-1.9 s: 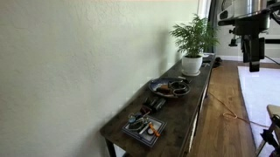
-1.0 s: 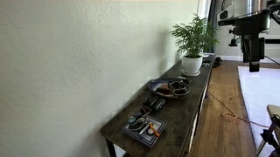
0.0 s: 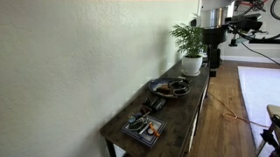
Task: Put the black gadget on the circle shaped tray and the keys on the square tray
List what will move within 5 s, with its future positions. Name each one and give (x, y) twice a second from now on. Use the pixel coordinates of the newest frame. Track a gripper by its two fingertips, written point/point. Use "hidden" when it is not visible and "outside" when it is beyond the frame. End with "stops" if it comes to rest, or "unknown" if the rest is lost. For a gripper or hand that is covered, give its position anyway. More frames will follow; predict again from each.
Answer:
gripper: (210, 66)/(213, 76) (195, 71)/(196, 80) (194, 71)/(195, 80) (187, 71)/(187, 81) (174, 74)/(174, 84) (167, 76)/(165, 86) (167, 78)/(164, 88) (159, 83)/(155, 93) (155, 86)/(149, 96) (153, 90)/(146, 99) (152, 92)/(145, 101)

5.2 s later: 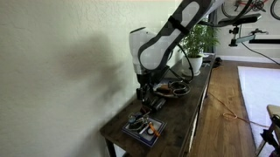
small black and red gadget: (145, 110) (145, 110) (145, 110) (145, 110) (145, 110) (145, 110) (144, 110) (144, 109) (145, 106) (145, 99) (151, 87)
keys with blue fob: (134, 117) (134, 117) (134, 118) (133, 118) (132, 119) (131, 119) (127, 119) (125, 119) stops
gripper: (151, 93)/(144, 103) (151, 97)/(145, 107) (152, 99)/(146, 110) (149, 101)/(143, 112) (147, 104)/(143, 111) (149, 104)/(144, 115) (148, 107)/(145, 113) (148, 108)/(145, 112) (145, 104)/(142, 108) (146, 97)/(143, 102) (151, 85)/(149, 89)

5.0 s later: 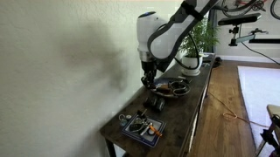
small black and red gadget: (151, 87) (157, 88) (163, 89) (165, 91) stops
gripper: (151, 85)/(149, 89) (160, 79)/(157, 83) (165, 82)/(162, 86) (166, 87)/(164, 91) (166, 90)/(163, 94) (164, 85)/(158, 93) (159, 82)/(152, 91) (152, 83)/(145, 92) (144, 90)/(139, 99) (139, 94)/(134, 104) (134, 99)/(130, 109)

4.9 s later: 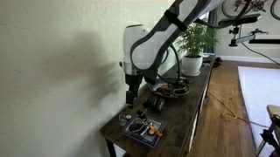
gripper: (135, 97)/(131, 108) (131, 102)/(126, 113) (128, 105)/(124, 116) (127, 109)/(123, 120) (126, 114)/(124, 120) (124, 118)/(124, 118) (125, 117)/(124, 118) (124, 116)/(124, 117) (121, 107)/(121, 108) (124, 105)/(123, 111) (128, 105)/(125, 115)

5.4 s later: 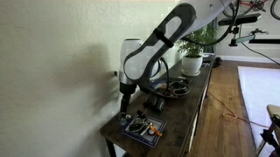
gripper: (127, 106)/(124, 116) (125, 109)/(122, 119) (125, 109)/(122, 119) (126, 110)/(121, 120) (128, 106)/(122, 117) (134, 105)/(126, 116) (135, 106)/(127, 117) (135, 108)/(127, 119) (133, 110)/(125, 122) (132, 112)/(124, 123) (130, 112)/(122, 124)

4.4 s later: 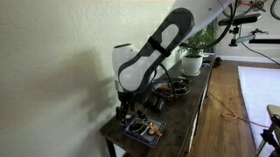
gripper: (132, 111)/(124, 123) (131, 112)/(123, 124) (129, 113)/(121, 125) (128, 116)/(122, 124) (127, 117)/(123, 123) (127, 116)/(123, 122) (125, 112)/(121, 118) (127, 110)/(121, 118) (128, 109)/(121, 120) (129, 111)/(122, 121) (127, 115)/(124, 120)

